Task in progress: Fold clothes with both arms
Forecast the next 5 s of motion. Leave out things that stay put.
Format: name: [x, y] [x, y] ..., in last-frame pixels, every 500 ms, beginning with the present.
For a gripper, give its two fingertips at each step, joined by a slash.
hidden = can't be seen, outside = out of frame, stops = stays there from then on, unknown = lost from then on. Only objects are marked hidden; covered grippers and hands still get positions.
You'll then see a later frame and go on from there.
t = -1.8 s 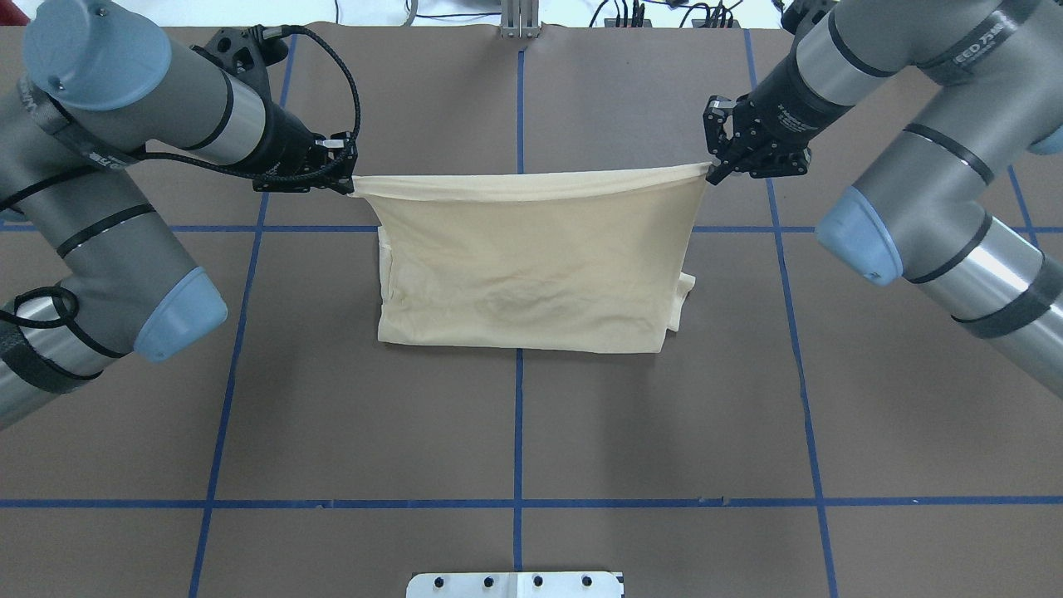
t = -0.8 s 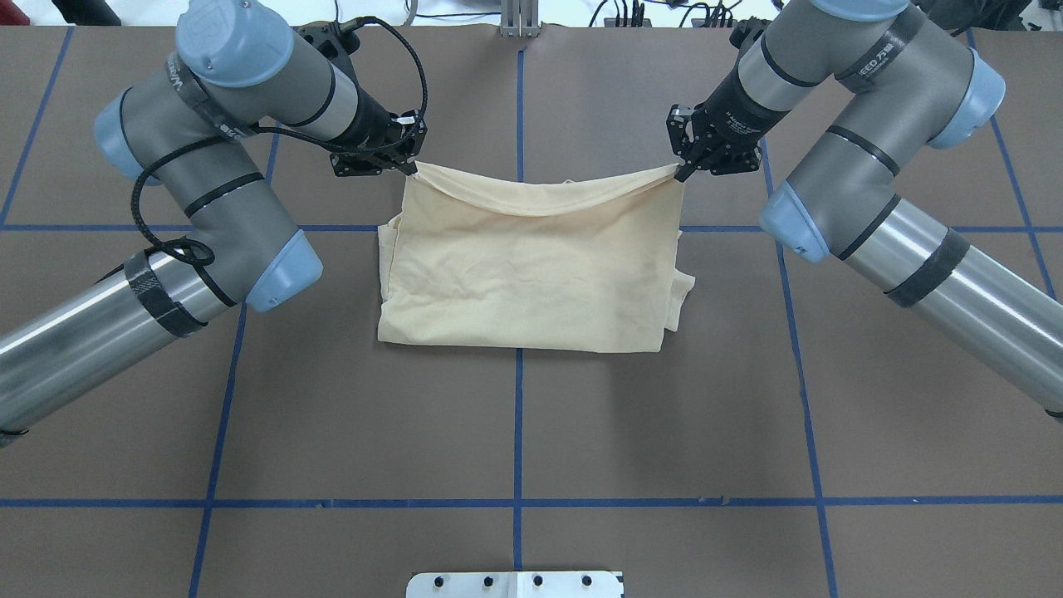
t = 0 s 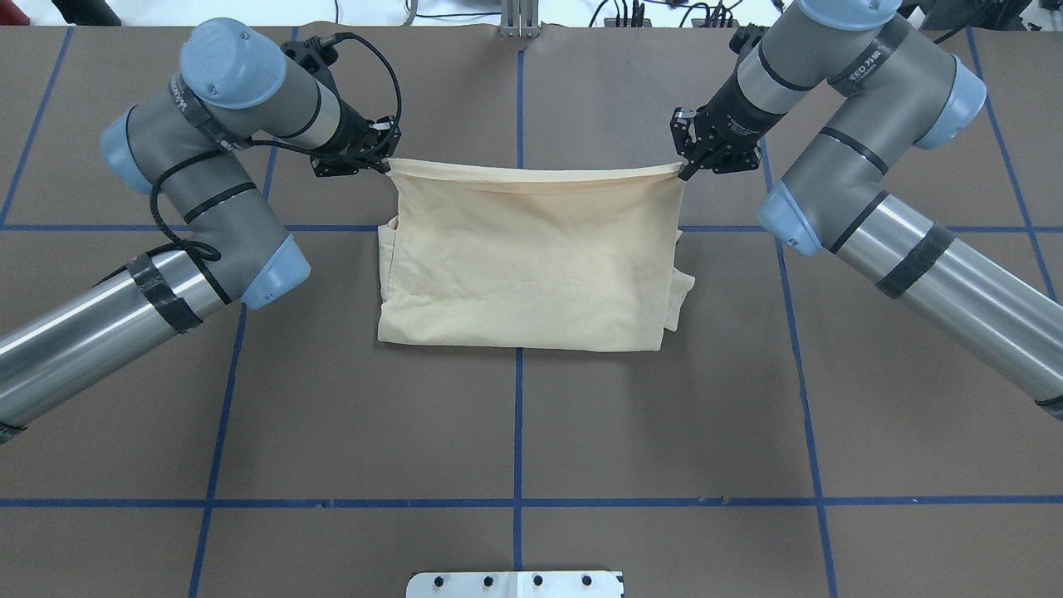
robot's left gripper: [385, 168]/[386, 167] [372, 174]/[373, 173] [387, 173]/[387, 173] [388, 194]/[389, 193] [385, 206]/[385, 206] [382, 206]/[383, 206] [388, 203]/[389, 202] [381, 204]/[411, 193] [360, 202]/[418, 181] stops
robot's right gripper: [683, 175]/[683, 175] [697, 166]/[697, 166] [686, 176]/[686, 176] [673, 207]/[673, 207] [684, 207]/[685, 207] [685, 206]/[685, 206] [680, 212]/[680, 212] [670, 202]/[694, 211] [651, 193]/[707, 214] [616, 252]/[673, 274] [628, 274]/[684, 297]

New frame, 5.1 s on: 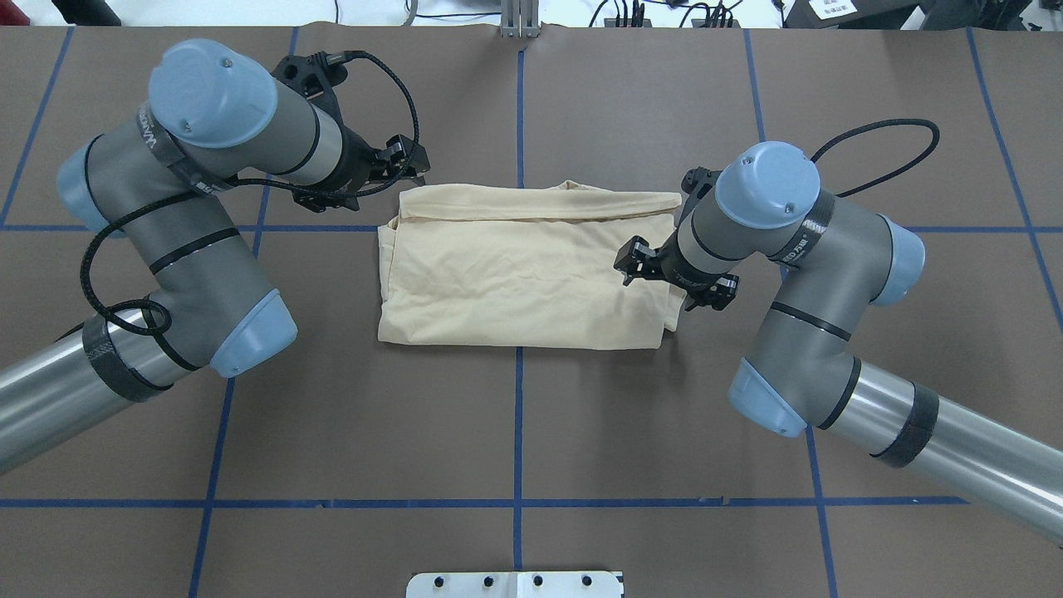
cream folded shirt: [530, 267] [530, 267] [530, 267] [530, 267] [530, 271] [532, 282] [534, 323] [542, 379] [556, 404] stops
robot's left gripper: [360, 202]/[420, 180] [361, 202]/[421, 180] [361, 201]/[421, 179] [361, 200]/[421, 178] [361, 200]/[421, 178] [361, 201]/[421, 179] [360, 200]/[420, 177] [359, 200]/[419, 178] [360, 200]/[420, 177] [365, 224]/[426, 202] [381, 334]/[440, 309]
robot's right gripper: [629, 280]/[685, 302] [621, 303]/[677, 324] [620, 318]/[672, 337] [626, 324]/[674, 341] [642, 339]/[647, 340] [635, 382]/[636, 383] [599, 474]/[601, 475] [598, 520]/[599, 520] [621, 539]/[623, 540] [597, 503]/[646, 518] [589, 403]/[661, 429]

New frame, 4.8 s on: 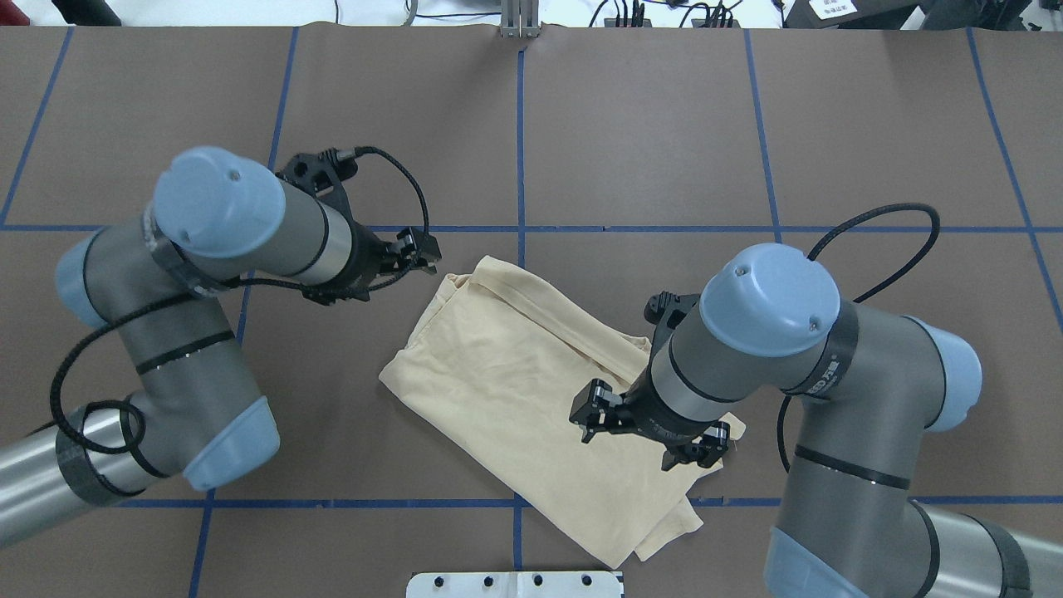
cream folded shirt: [556, 405] [556, 405] [556, 405] [556, 405] [556, 405] [556, 405] [558, 405] [560, 405] [562, 407] [553, 389] [538, 366]
robot's left gripper: [374, 305]/[435, 281] [374, 358]/[431, 332] [371, 377]/[427, 352] [371, 381]/[426, 358] [380, 380]/[421, 362] [380, 380]/[419, 363] [382, 380]/[418, 365] [401, 373]/[407, 371] [418, 363]/[419, 362] [412, 306]/[414, 305] [423, 246]/[425, 246]
robot's right gripper: [588, 429]/[661, 454] [590, 379]/[662, 407] [591, 374]/[662, 401] [589, 372]/[660, 400] [588, 370]/[659, 399] [589, 369]/[660, 397] [590, 367]/[661, 396] [592, 363]/[663, 392] [597, 356]/[668, 386] [600, 350]/[671, 380] [602, 344]/[673, 375]

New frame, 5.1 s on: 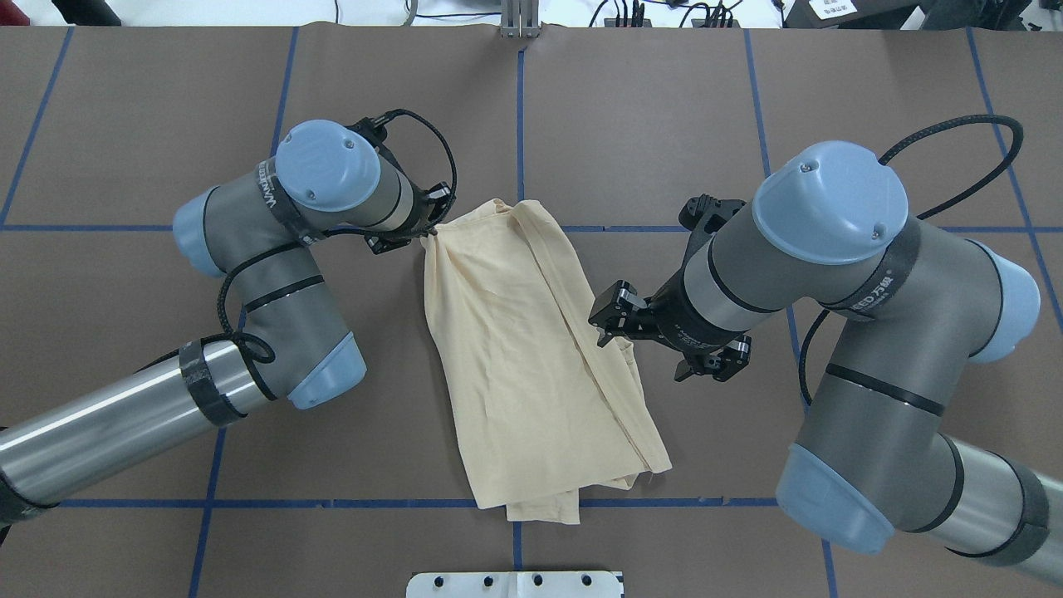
cream folded shirt: [535, 360] [517, 323] [495, 289] stops
robot's left gripper: [429, 233]/[431, 232] [431, 178]/[432, 177] [426, 151]/[428, 149] [400, 148]/[435, 124] [360, 168]/[410, 142] [342, 251]/[392, 219] [377, 361]/[420, 323] [403, 413]/[447, 376] [406, 423]/[450, 386] [416, 418]/[449, 391] [430, 409]/[442, 399]
robot's right gripper: [603, 342]/[674, 373] [608, 335]/[678, 367] [607, 336]/[677, 367] [606, 331]/[676, 361] [594, 327]/[662, 353] [588, 315]/[654, 341] stops

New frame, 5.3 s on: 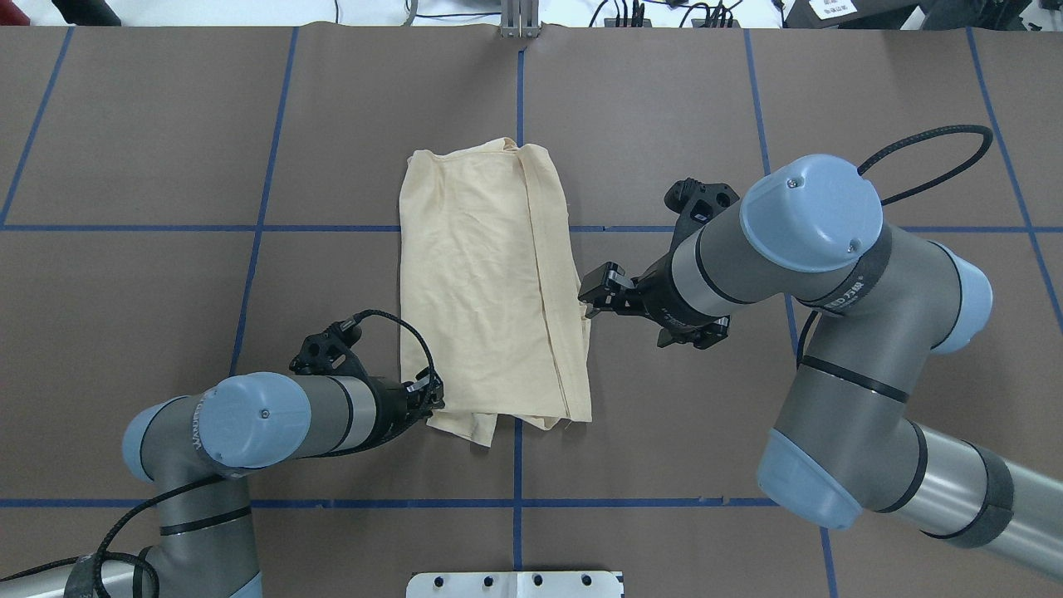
robot's left gripper: [432, 408]/[440, 401] [400, 423]/[442, 391] [398, 425]/[441, 392] [408, 422]/[450, 390] [407, 421]/[447, 390] [417, 415]/[442, 396] [431, 406]/[432, 406] [436, 399]/[436, 398] stops
robot's right gripper: [591, 312]/[657, 338] [591, 313]/[657, 339] [591, 313]/[657, 339] [592, 311]/[658, 337] [592, 311]/[657, 337] [592, 311]/[658, 337] [593, 311]/[659, 337] [592, 319]/[658, 345] [571, 361]/[633, 389] [553, 369]/[611, 400] [546, 372]/[602, 402]

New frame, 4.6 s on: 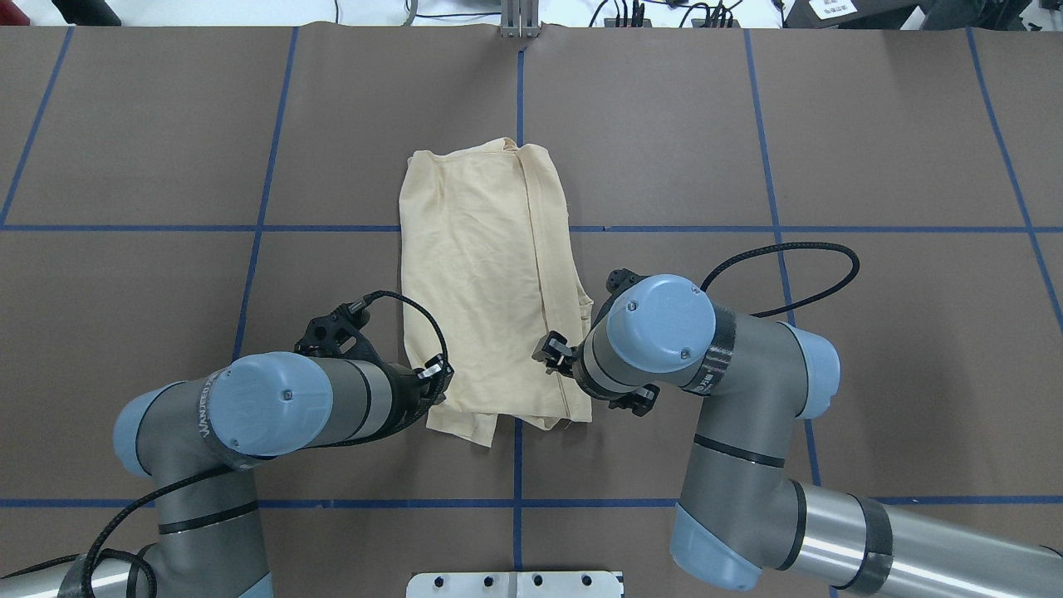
cream folded shirt: [493, 287] [493, 287] [493, 287] [493, 287] [493, 287] [493, 287] [493, 290] [494, 293] [501, 322] [507, 348] [510, 340]
robot's left gripper: [439, 394]/[440, 394] [439, 395]/[439, 394] [437, 395]/[437, 395] [437, 395]/[437, 395] [436, 394]/[437, 394] [436, 393]/[437, 393] [437, 394]/[437, 393] [439, 395]/[439, 394] [445, 406]/[446, 405] [462, 462]/[462, 461] [463, 429]/[464, 429]
robot's right gripper: [553, 369]/[611, 400] [543, 374]/[599, 403] [538, 382]/[594, 411] [541, 384]/[597, 412] [540, 384]/[593, 411] [548, 390]/[581, 407] [561, 397]/[564, 399] [557, 397]/[560, 399] [565, 421]/[568, 423] [567, 469]/[571, 470] [574, 434]/[578, 436]

